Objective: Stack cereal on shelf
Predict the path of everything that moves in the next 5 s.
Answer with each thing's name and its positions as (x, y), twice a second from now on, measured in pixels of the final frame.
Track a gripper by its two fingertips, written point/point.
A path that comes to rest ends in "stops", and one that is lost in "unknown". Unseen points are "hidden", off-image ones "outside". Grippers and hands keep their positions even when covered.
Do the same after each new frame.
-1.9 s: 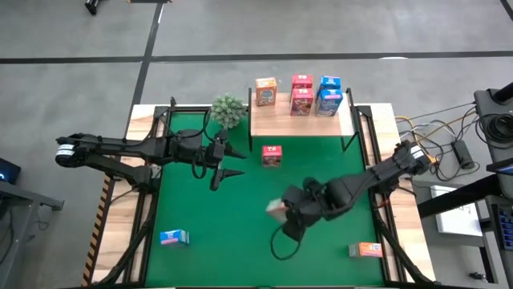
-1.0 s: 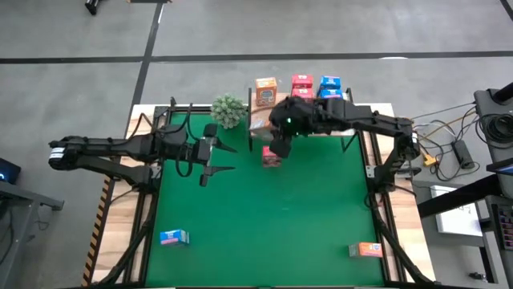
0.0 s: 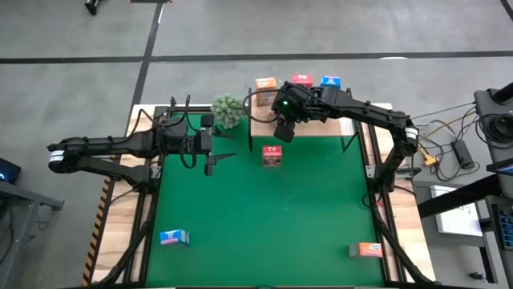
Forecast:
orange cereal box: (277, 113) (277, 115) (278, 114) (276, 115) (269, 110) (268, 109) stops
robot's right gripper: (279, 119)/(283, 110) (276, 117)/(282, 105) (291, 128)/(294, 120) (291, 118)/(291, 117) (280, 108)/(280, 108) (277, 119)/(277, 118) (274, 112)/(274, 111) (277, 108)/(277, 108) (280, 104)/(280, 104) (284, 98)/(284, 98) (281, 96)/(281, 96)

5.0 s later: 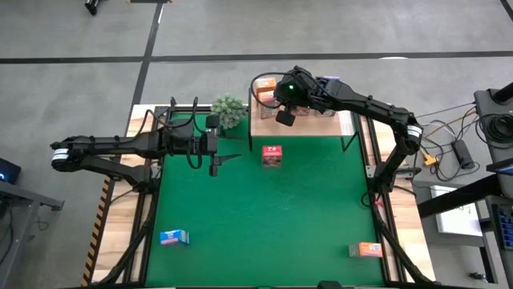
robot's left gripper: (242, 139)/(241, 153) (242, 140)/(241, 153) (242, 140)/(241, 153) (242, 137)/(242, 151) (239, 105)/(242, 115) (248, 94)/(248, 94) (253, 87)/(253, 87) (254, 85)/(254, 85) stops
robot's right gripper: (281, 96)/(281, 96) (280, 98)/(280, 98) (282, 92)/(282, 92) (277, 80)/(277, 80) (272, 84)/(272, 84) (268, 95)/(268, 95) (269, 96)/(270, 96) (270, 97)/(270, 97) (271, 98)/(271, 98) (271, 76)/(271, 76) (276, 76)/(276, 76)

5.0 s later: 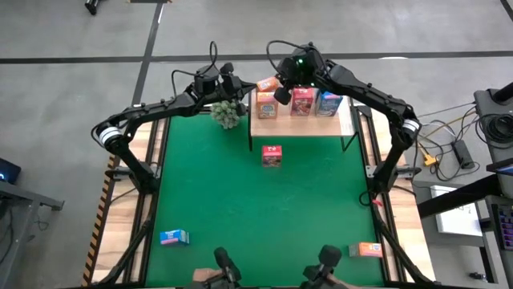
robot's left gripper: (256, 85)/(256, 85) (256, 84)/(256, 84) (256, 83)/(256, 83) (254, 83)/(254, 83) (252, 87)/(252, 87) (254, 97)/(254, 97) (258, 101)/(258, 101) (258, 100)/(258, 100) (254, 106)/(254, 106) (255, 133)/(255, 133) (257, 158)/(257, 158)
robot's right gripper: (276, 76)/(276, 76) (278, 81)/(278, 81) (277, 84)/(277, 84) (278, 83)/(278, 83) (279, 82)/(279, 82) (280, 97)/(280, 97) (278, 102)/(278, 102) (278, 102)/(278, 102) (276, 123)/(276, 123) (276, 154)/(276, 154) (277, 158)/(277, 158)

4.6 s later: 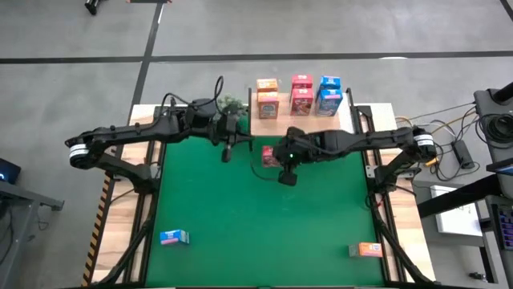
red cereal box: (272, 157) (272, 157) (272, 157) (272, 157) (271, 157) (270, 158) (269, 158) (267, 158) (265, 165) (269, 182) (270, 184)
robot's left gripper: (255, 138)/(255, 138) (257, 161)/(257, 161) (257, 160)/(257, 160) (257, 154)/(258, 155) (264, 147)/(264, 158) (264, 149)/(263, 164) (262, 152)/(261, 168) (260, 156)/(258, 172) (261, 164)/(258, 179) (261, 165)/(259, 176) (262, 175)/(262, 176)
robot's right gripper: (277, 158)/(277, 157) (277, 157)/(277, 157) (273, 153)/(273, 153) (274, 151)/(274, 151) (274, 155)/(274, 155) (274, 158)/(274, 158) (275, 160)/(275, 160) (274, 165)/(274, 165) (273, 173)/(273, 173) (278, 189)/(278, 189) (278, 191)/(278, 191)

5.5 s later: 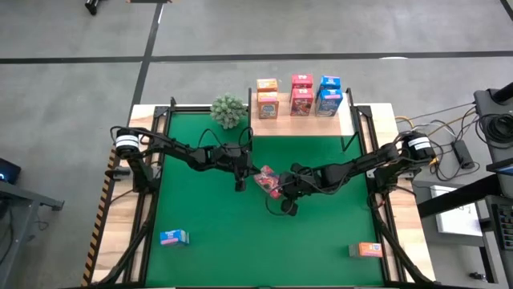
red cereal box: (269, 181) (268, 179) (268, 173) (269, 166) (269, 166) (269, 169) (266, 179) (266, 181) (266, 182) (267, 183) (270, 184)
robot's left gripper: (260, 173)/(260, 173) (258, 171)/(258, 171) (255, 172)/(255, 172) (255, 172)/(255, 172) (256, 170)/(256, 170) (253, 172)/(253, 172) (251, 172)/(251, 172) (249, 176)/(249, 176) (249, 176)/(250, 178) (250, 172)/(253, 180) (251, 171)/(254, 179)
robot's right gripper: (278, 191)/(278, 191) (277, 190)/(277, 190) (276, 188)/(277, 185) (276, 182)/(277, 179) (282, 163)/(283, 163) (280, 168)/(280, 168) (275, 186)/(275, 186) (276, 183)/(276, 183) (278, 183)/(278, 183) (279, 185)/(279, 185) (282, 188)/(282, 188)

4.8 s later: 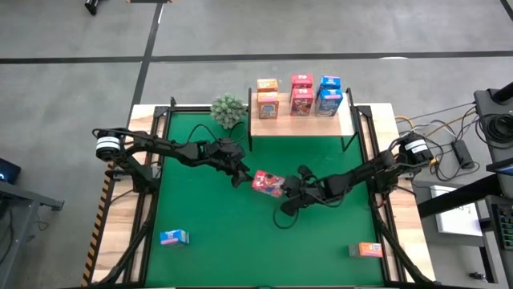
red cereal box: (269, 184) (273, 185) (275, 185) (276, 185) (276, 185) (276, 186) (276, 188) (275, 189) (279, 190) (284, 192) (285, 192)
robot's left gripper: (251, 171)/(254, 179) (251, 171)/(254, 179) (255, 171)/(258, 179) (255, 169)/(259, 176) (258, 173)/(263, 180) (264, 178)/(268, 183) (267, 178)/(269, 182) (267, 178)/(267, 183) (264, 178)/(265, 183) (266, 176)/(268, 182) (268, 174)/(269, 181)
robot's right gripper: (280, 187)/(280, 187) (284, 190)/(284, 190) (287, 191)/(287, 191) (287, 193)/(287, 193) (287, 193)/(287, 193) (287, 194)/(287, 194) (287, 194)/(287, 194) (287, 193)/(287, 193) (289, 197)/(289, 197) (291, 200)/(291, 200) (291, 202)/(291, 202)

